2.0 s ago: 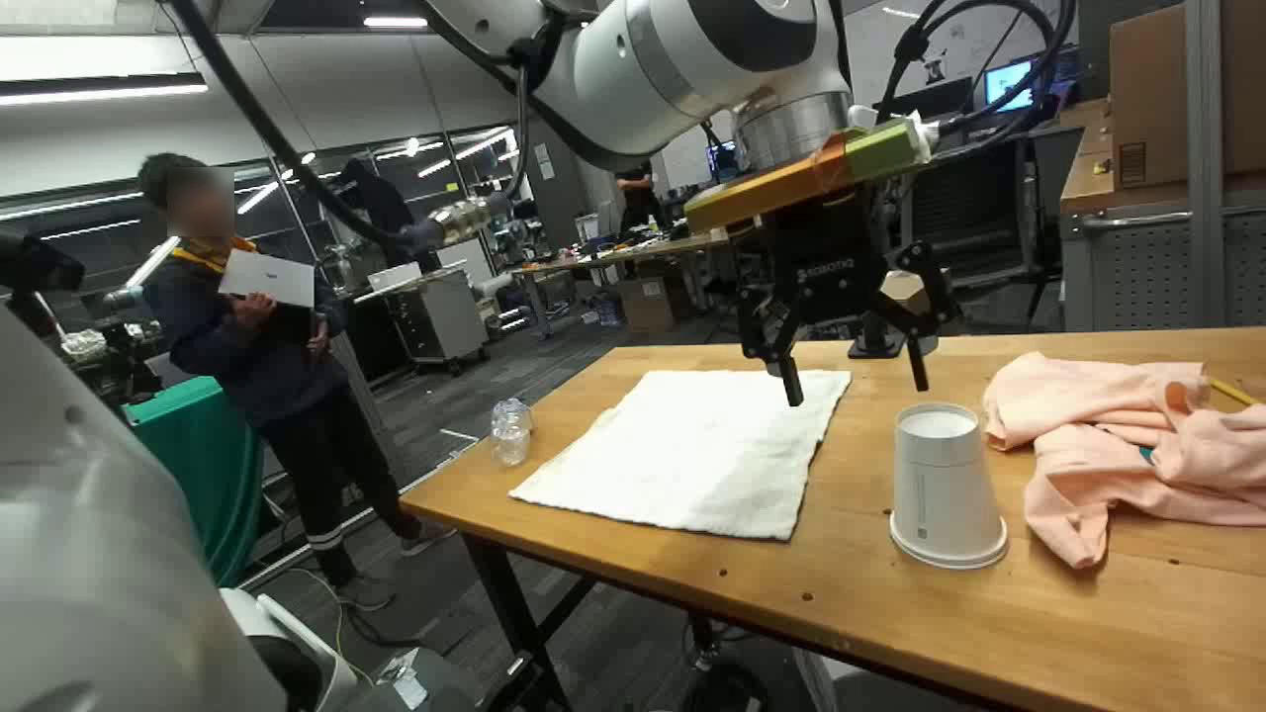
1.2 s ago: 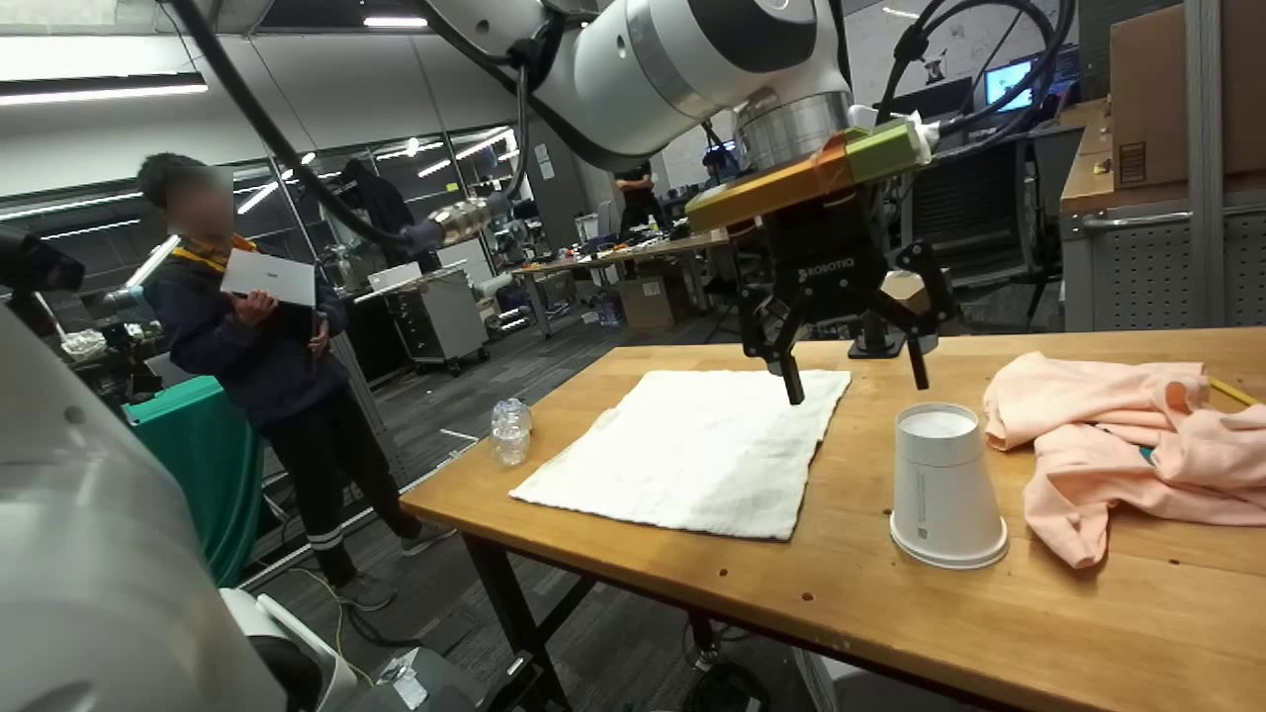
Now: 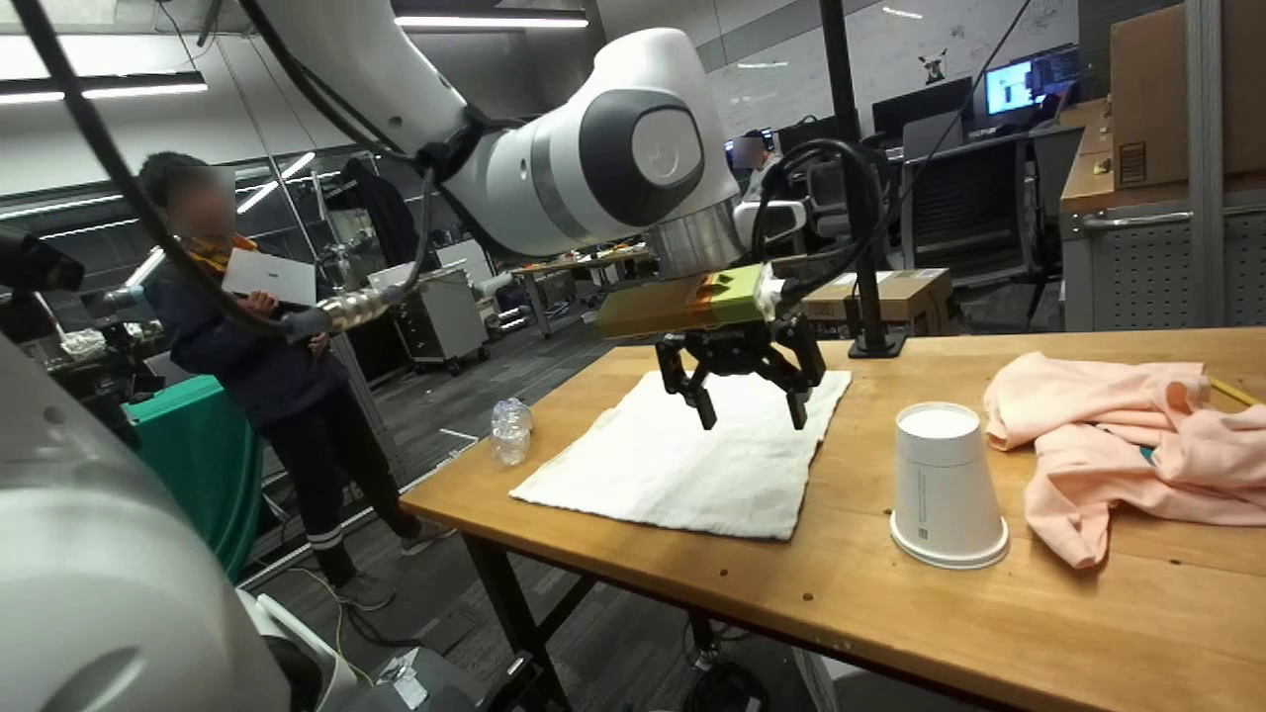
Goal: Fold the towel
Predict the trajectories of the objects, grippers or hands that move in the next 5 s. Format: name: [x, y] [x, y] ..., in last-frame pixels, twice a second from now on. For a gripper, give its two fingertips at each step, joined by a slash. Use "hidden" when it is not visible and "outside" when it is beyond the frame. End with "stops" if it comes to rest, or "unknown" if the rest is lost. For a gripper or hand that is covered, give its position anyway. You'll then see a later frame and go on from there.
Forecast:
white towel: [694, 449] [694, 449] [694, 449] [694, 449] [697, 450] [700, 452] [695, 449] [688, 441] [685, 434] [684, 426] [680, 419]
gripper: [800, 424]/[716, 427] [782, 439]/[704, 447] [799, 482]/[719, 486] [807, 518]/[726, 515] [805, 530]/[752, 527] [791, 527]/[782, 527] [799, 507]/[790, 508] [768, 437]/[760, 440] [730, 406]/[723, 408] [696, 381]/[689, 383] [675, 370]/[669, 371]

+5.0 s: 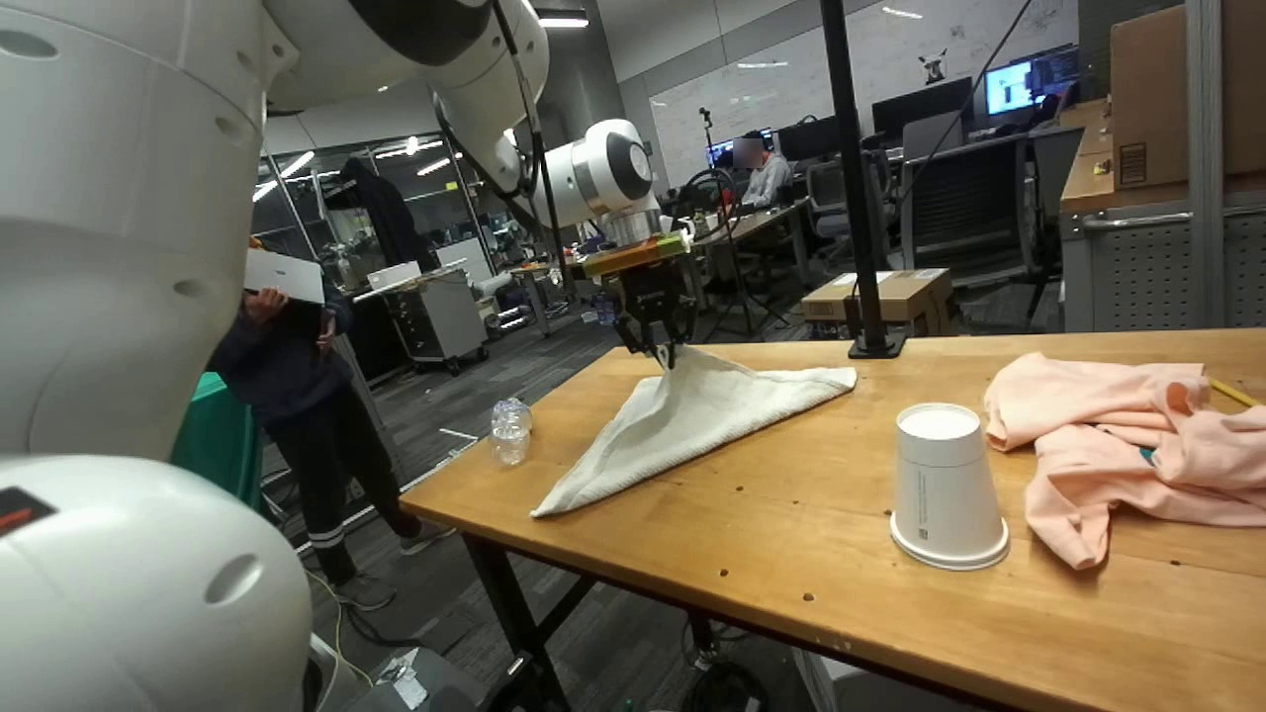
gripper: [675, 370]/[669, 371] [652, 355]/[646, 356] [657, 353]/[651, 354] [652, 361]/[646, 362] [643, 374]/[635, 375] [648, 379]/[644, 380] [656, 385]/[640, 387] [671, 357]/[629, 364] [736, 337]/[686, 346] [800, 323]/[747, 334] [838, 320]/[782, 331]

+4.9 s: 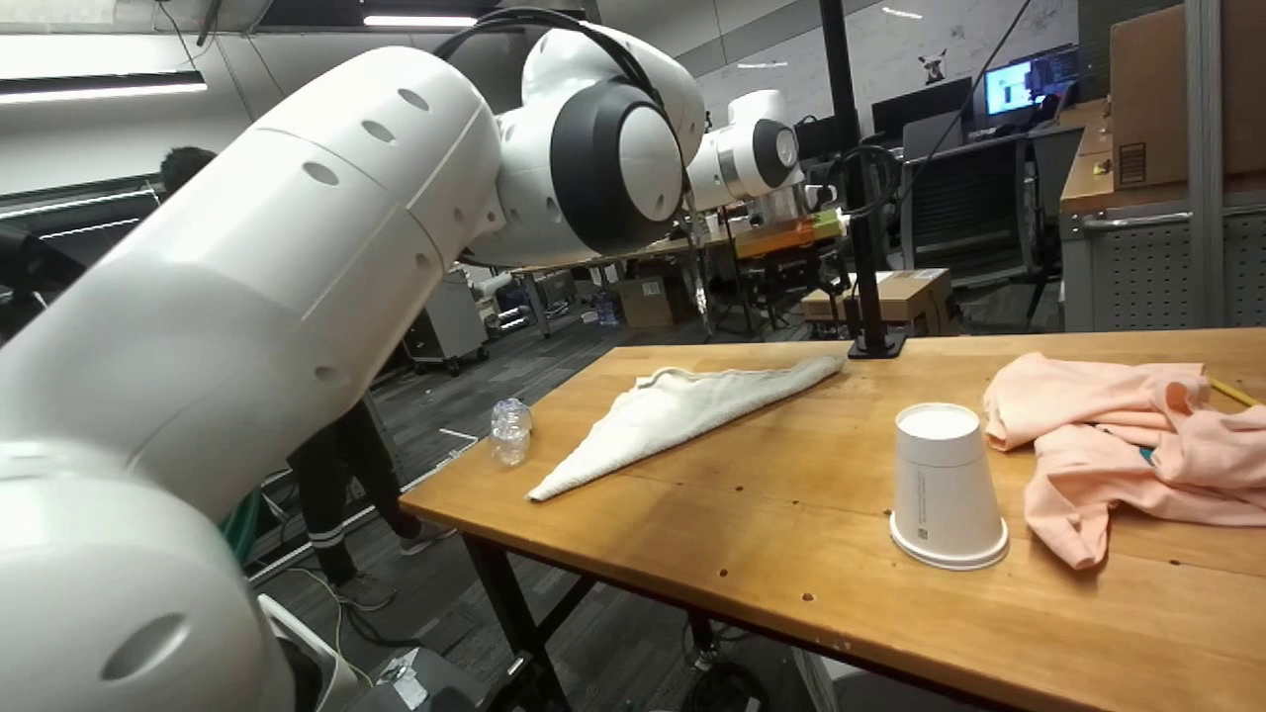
white towel: [675, 415] [675, 415] [675, 415] [672, 416] [670, 417] [667, 418] [663, 418] [659, 419] [650, 423] [635, 432] [625, 436]
gripper: [835, 318]/[779, 330] [843, 336]/[786, 346] [846, 356]/[789, 365] [840, 367]/[796, 373] [821, 373]/[810, 374] [808, 362]/[805, 363] [797, 349]/[793, 350] [767, 347]/[763, 348] [725, 369]/[721, 370] [652, 416]/[649, 417] [612, 431]/[609, 432]

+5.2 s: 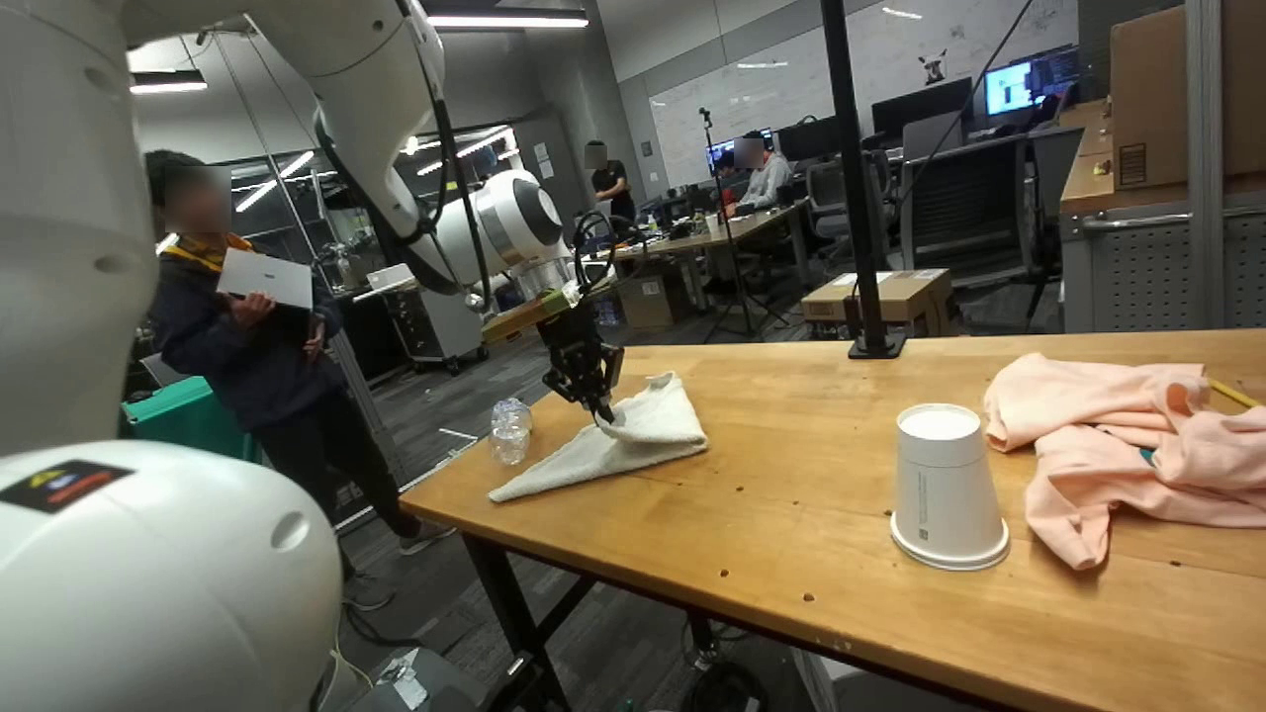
white towel: [621, 437] [616, 435] [601, 440] [591, 441] [586, 439] [578, 443] [569, 449] [567, 451] [564, 453] stops
gripper: [609, 422]/[605, 423] [600, 407]/[597, 409] [569, 419]/[566, 420] [542, 423]/[539, 424] [545, 380]/[542, 381] [524, 396]/[521, 397] [492, 425]/[489, 426] [480, 439]/[478, 440] [475, 448]/[472, 448] [468, 463]/[465, 463] [462, 485]/[459, 485]

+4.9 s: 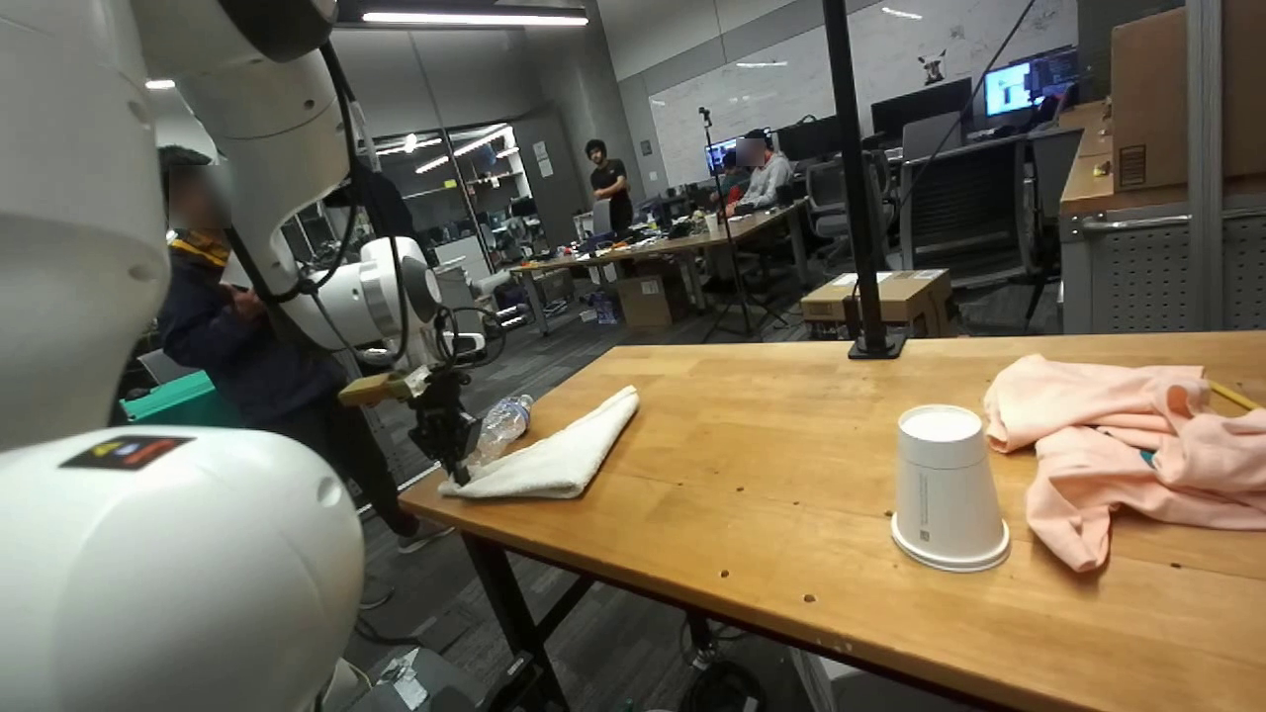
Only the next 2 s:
gripper: [463, 482]/[461, 482] [466, 481]/[445, 483] [481, 442]/[440, 446] [529, 399]/[486, 404] [595, 377]/[543, 385]

